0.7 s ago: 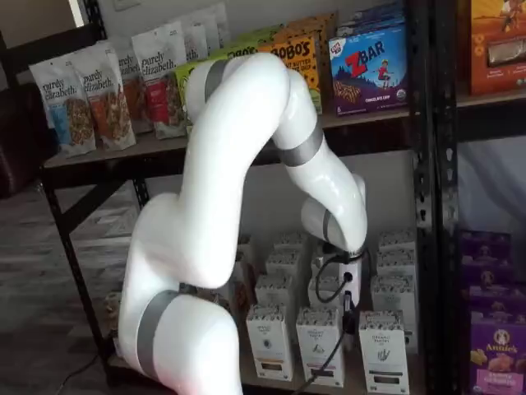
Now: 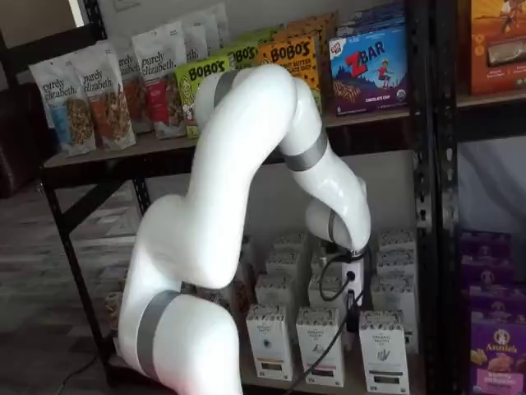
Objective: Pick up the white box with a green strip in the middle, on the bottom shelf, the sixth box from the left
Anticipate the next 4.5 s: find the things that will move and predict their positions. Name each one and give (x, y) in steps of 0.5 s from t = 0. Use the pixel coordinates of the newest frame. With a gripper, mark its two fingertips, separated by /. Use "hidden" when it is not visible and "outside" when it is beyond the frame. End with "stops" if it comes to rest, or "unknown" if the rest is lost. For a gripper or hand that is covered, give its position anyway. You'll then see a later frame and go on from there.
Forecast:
white box with green strip: (384, 352) (384, 352) (384, 352) (384, 352) (384, 352) (384, 352) (384, 352) (383, 353) (380, 357) (369, 366)
gripper: (354, 327)/(356, 299) (361, 327)/(362, 300) (368, 333)/(369, 305) (371, 334)/(372, 308) (372, 340)/(373, 314) (374, 343)/(374, 317) (376, 341)/(376, 318) (375, 340)/(375, 321) (372, 341)/(372, 324) (360, 351)/(361, 334)

